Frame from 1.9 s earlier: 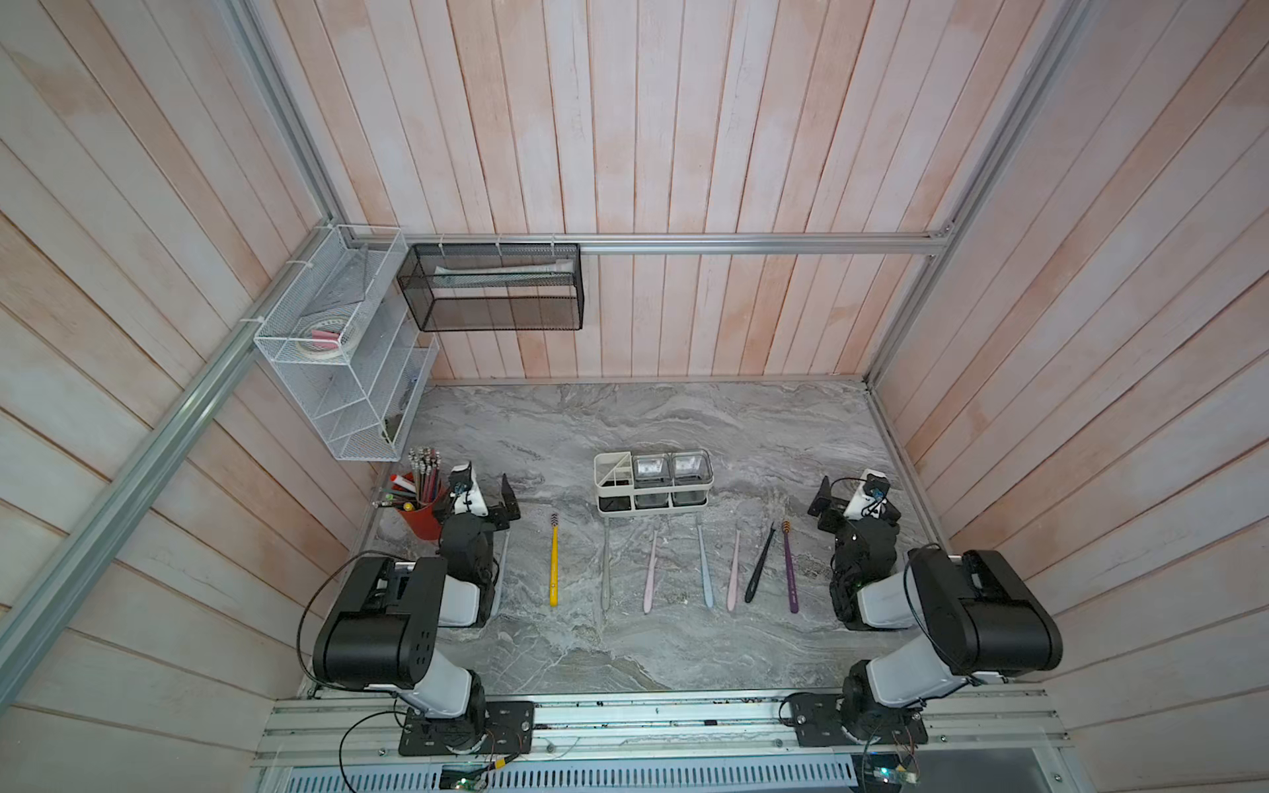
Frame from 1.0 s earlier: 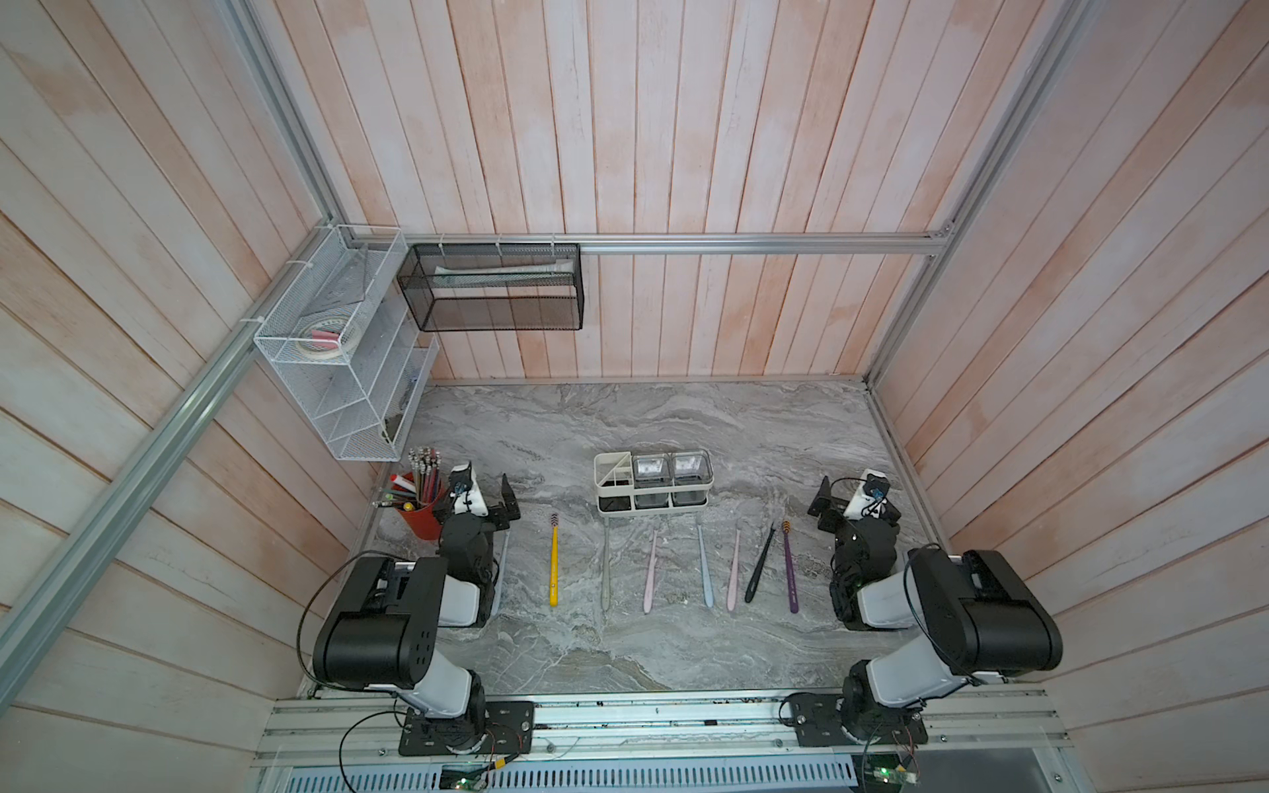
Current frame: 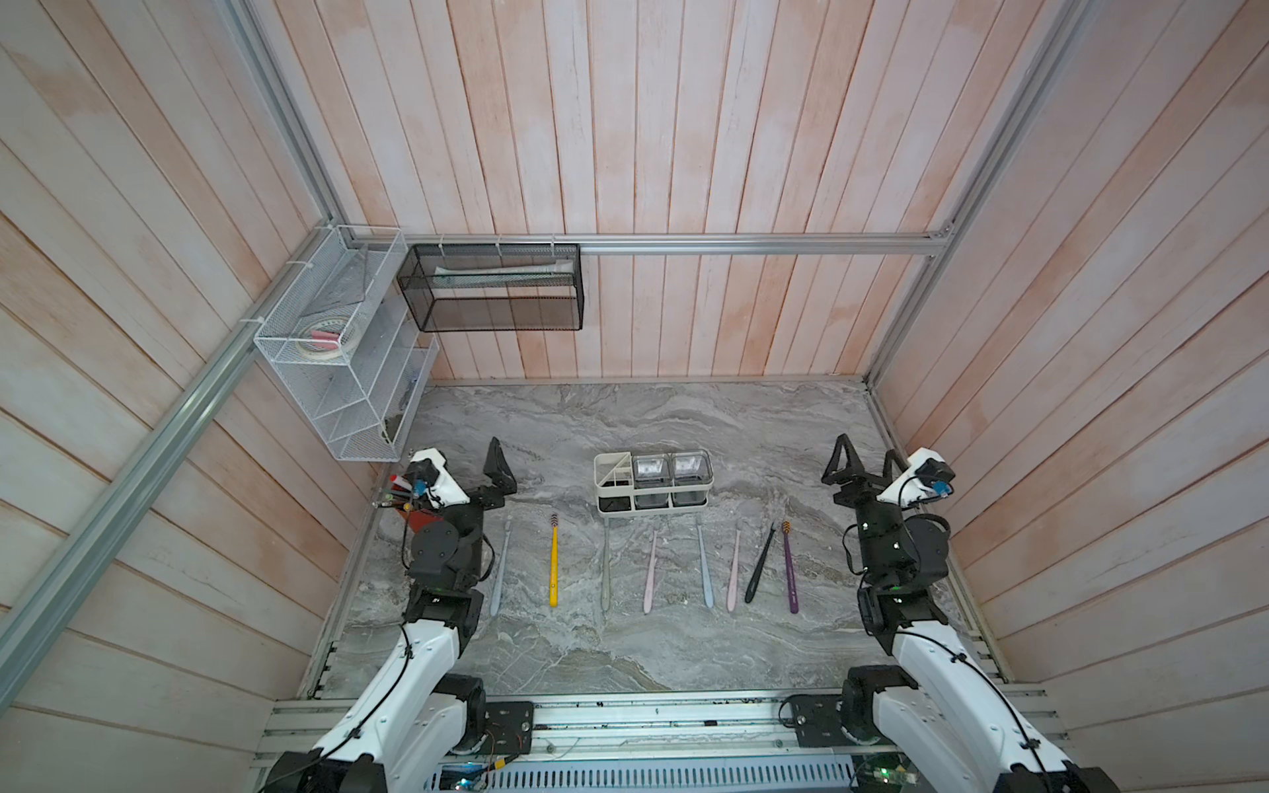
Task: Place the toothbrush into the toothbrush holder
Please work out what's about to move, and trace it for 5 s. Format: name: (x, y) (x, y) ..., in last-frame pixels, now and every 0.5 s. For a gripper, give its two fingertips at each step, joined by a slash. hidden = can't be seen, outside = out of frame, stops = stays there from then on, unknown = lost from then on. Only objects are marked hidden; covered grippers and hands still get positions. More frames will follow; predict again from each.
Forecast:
robot's left gripper: (442, 452)/(494, 439) (454, 456)/(491, 430) (489, 512)/(534, 486) (487, 541)/(535, 522) (492, 542)/(536, 530) (492, 533)/(525, 523) (497, 531)/(524, 523) (499, 531)/(518, 526) (505, 528)/(514, 525) (507, 526)/(511, 526) (504, 507)/(508, 506)
robot's right gripper: (842, 436)/(888, 451) (824, 451)/(856, 463) (801, 461)/(835, 470) (786, 462)/(825, 466) (790, 461)/(830, 461) (782, 464)/(821, 459) (766, 468)/(806, 460) (761, 471)/(801, 461) (756, 473)/(795, 462) (741, 479)/(781, 467) (671, 512)/(708, 492)

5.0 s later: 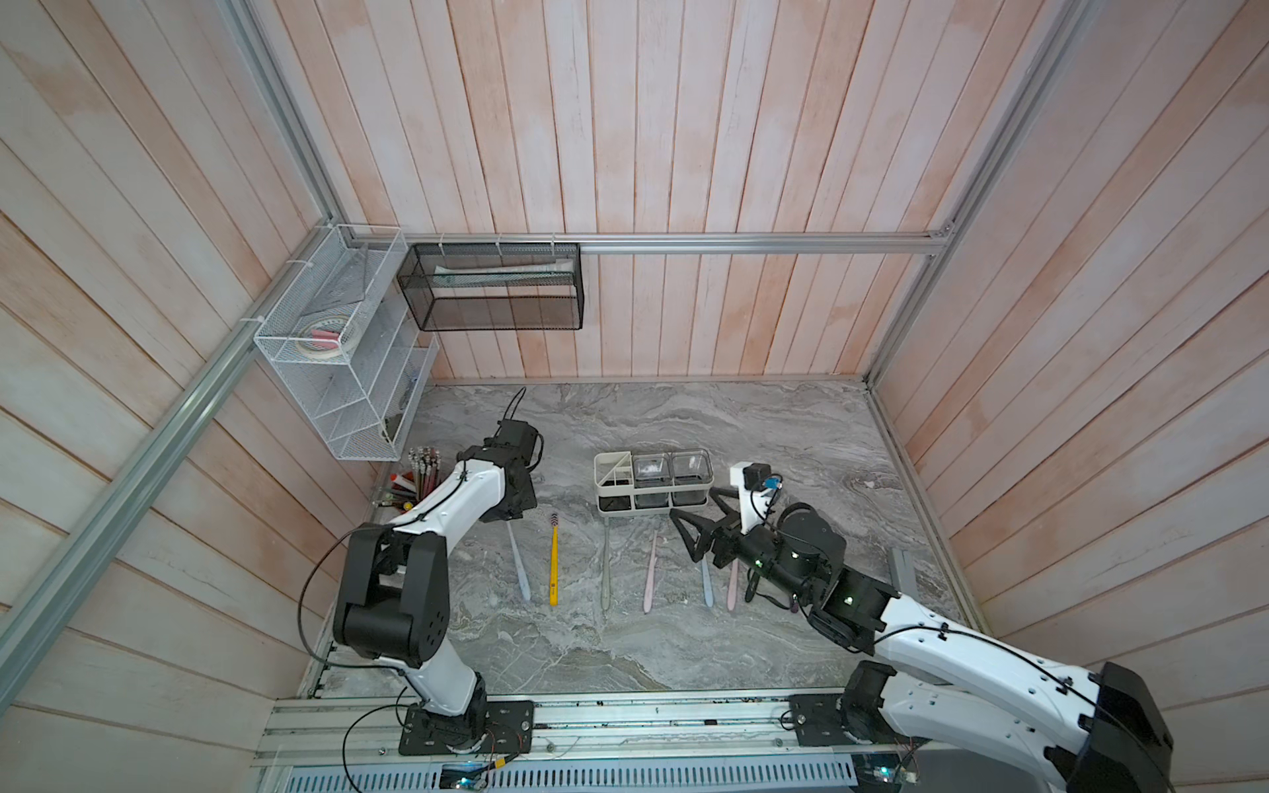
light blue toothbrush: (517, 553) (576, 542) (617, 539) (637, 541) (633, 536) (632, 533) (632, 533) (634, 533) (632, 535) (632, 530) (628, 522)
robot's left gripper: (504, 507)/(508, 506) (562, 464)/(566, 463) (627, 476)/(631, 475) (630, 472)/(634, 471) (624, 470)/(628, 470) (625, 469)/(632, 469) (595, 469)/(654, 464) (608, 473)/(648, 467) (621, 472)/(636, 470) stops
robot's right gripper: (671, 512)/(708, 492) (626, 539)/(652, 512) (613, 554)/(630, 531) (615, 550)/(624, 537) (617, 550)/(623, 541) (620, 547)/(621, 545) (621, 546)/(623, 544) (622, 547)/(624, 545) (621, 552)/(623, 549) (621, 546)/(623, 544) (619, 550)/(631, 536)

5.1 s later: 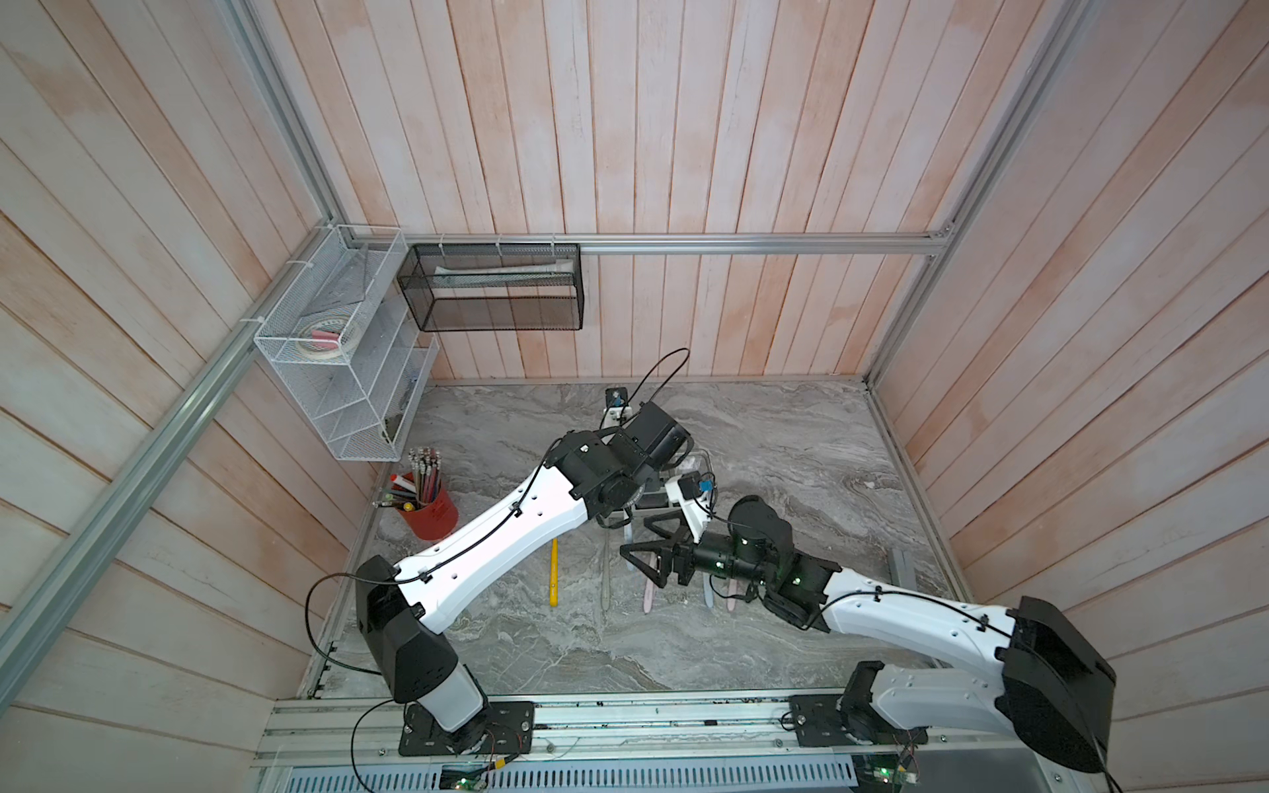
robot's left gripper: (623, 461)/(625, 461) (612, 419)/(614, 419) (623, 387)/(625, 387) (624, 390)/(626, 389) (618, 408)/(620, 408) (616, 422)/(618, 422) (631, 433)/(633, 433) (632, 436)/(634, 436) (630, 442)/(631, 442) (618, 444)/(640, 444) (610, 436)/(647, 435)
robot's right gripper: (622, 549)/(644, 523) (687, 553)/(710, 513) (703, 567)/(728, 529) (700, 572)/(725, 535) (697, 576)/(722, 540) (695, 584)/(718, 549) (694, 591)/(716, 556) stops

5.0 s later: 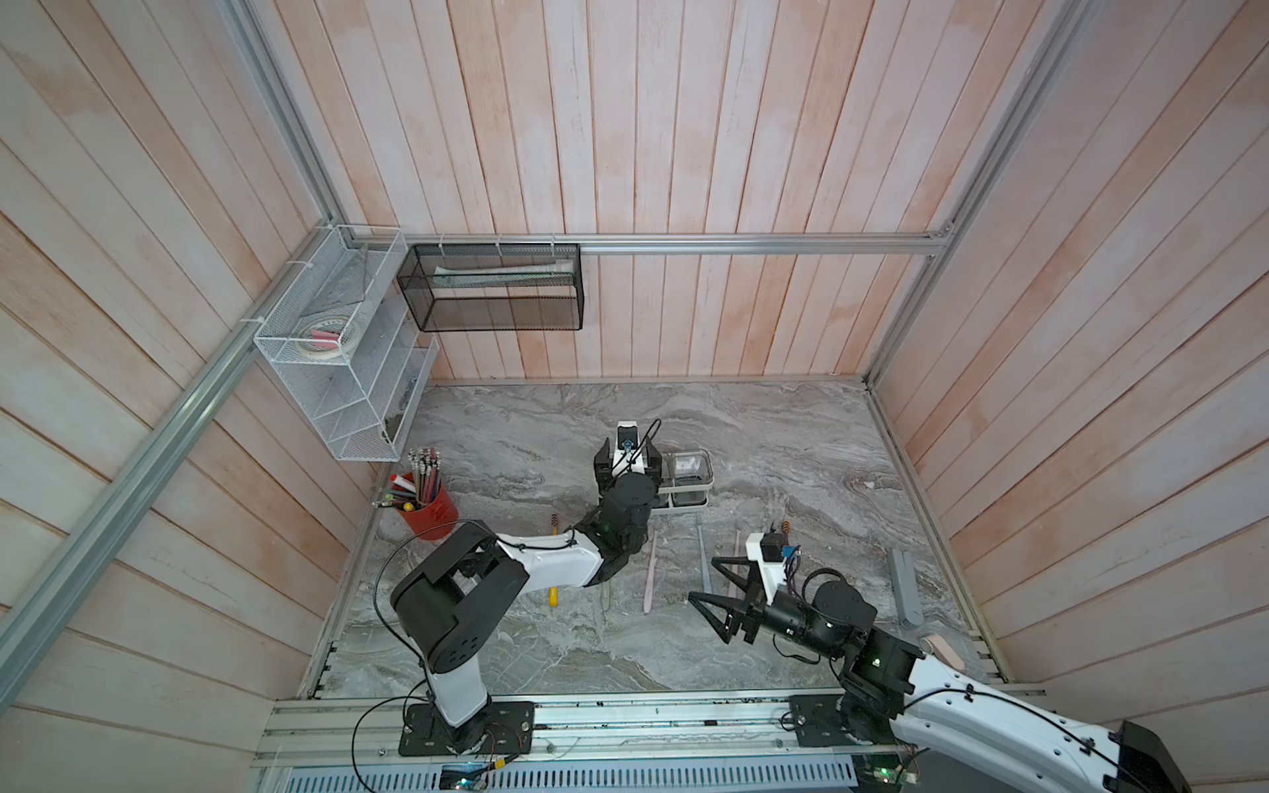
yellow toothbrush: (553, 559) (553, 559) (553, 559) (553, 559) (553, 559) (553, 559) (553, 559) (553, 559) (553, 559) hidden (617, 559)
robot's left gripper: (610, 438)/(647, 438) (590, 408)/(640, 403) (547, 456)/(602, 446) (528, 508)/(573, 494) (532, 555)/(573, 544) (542, 593)/(577, 587) (544, 598)/(569, 593) (551, 587)/(559, 585) (552, 586)/(558, 585) (564, 588)/(570, 587) (603, 599)/(609, 601)
robot's right gripper: (691, 594)/(712, 561) (705, 543)/(741, 531) (775, 519)/(822, 539) (763, 524)/(811, 540) (756, 520)/(802, 533) (756, 522)/(802, 533) (753, 522)/(798, 533) (751, 522)/(797, 532) (747, 525)/(792, 534) (721, 524)/(761, 527) (692, 519)/(716, 519)

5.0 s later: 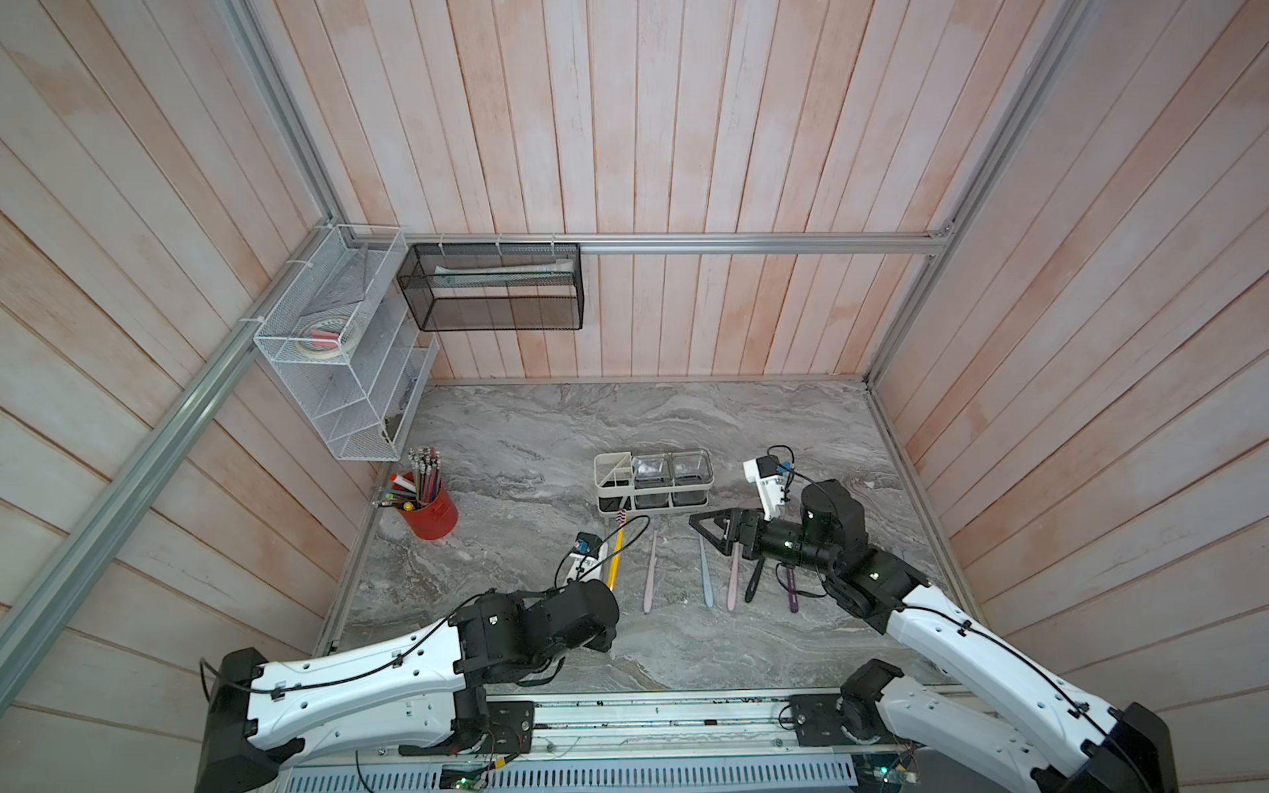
yellow toothbrush: (617, 559) (659, 561) (670, 558) (670, 557) (670, 557) (662, 526) (654, 490) (630, 460) (614, 454) (613, 455) (617, 467)
robot's left gripper: (606, 600)/(612, 601) (652, 611)/(658, 614) (658, 600)/(663, 603) (657, 598)/(662, 601) (657, 599)/(662, 602) (617, 579)/(665, 598) (541, 546)/(596, 544) (519, 545)/(573, 536) stops
robot's right gripper: (691, 520)/(714, 519) (666, 534)/(682, 531) (666, 534)/(676, 532) (669, 532)/(672, 531) (670, 530)/(672, 530) (671, 520)/(673, 520) (657, 460)/(661, 459) (619, 420)/(623, 418) (609, 428)/(613, 426) (606, 428)/(610, 426) (613, 448)/(617, 446)

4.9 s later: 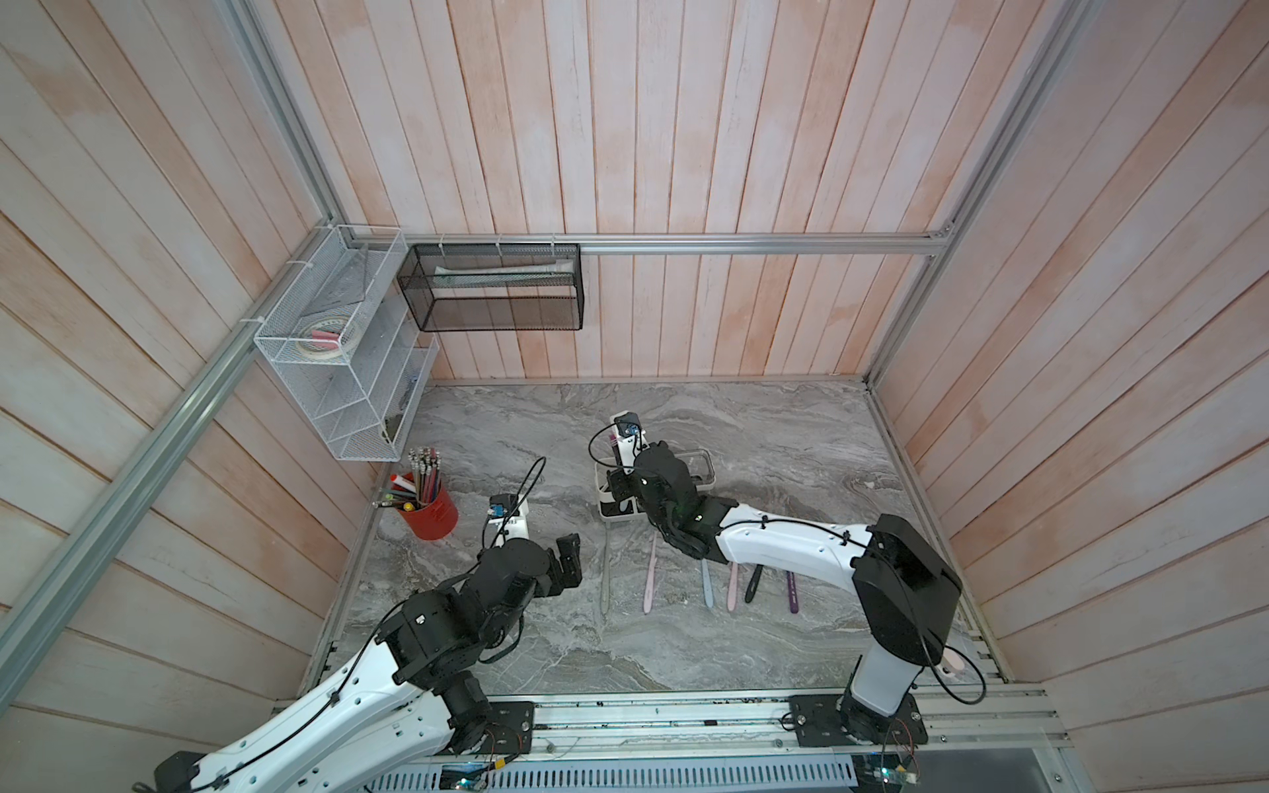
robot's left gripper: (524, 545)/(577, 539) (524, 545)/(578, 539) (527, 544)/(581, 539) (529, 545)/(582, 540) (529, 544)/(583, 540) (529, 544)/(583, 540) (531, 546)/(585, 542) (544, 563)/(597, 561) (568, 567)/(616, 566) (590, 551)/(629, 552) (592, 541)/(621, 539)
robot's right gripper: (612, 445)/(616, 444) (615, 451)/(619, 449) (617, 463)/(621, 461) (622, 465)/(626, 463) (620, 466)/(628, 463) (616, 470)/(636, 462) (645, 460)/(677, 449) (717, 505)/(752, 502) (730, 504)/(767, 501) (744, 500)/(780, 497) (744, 501)/(780, 496)

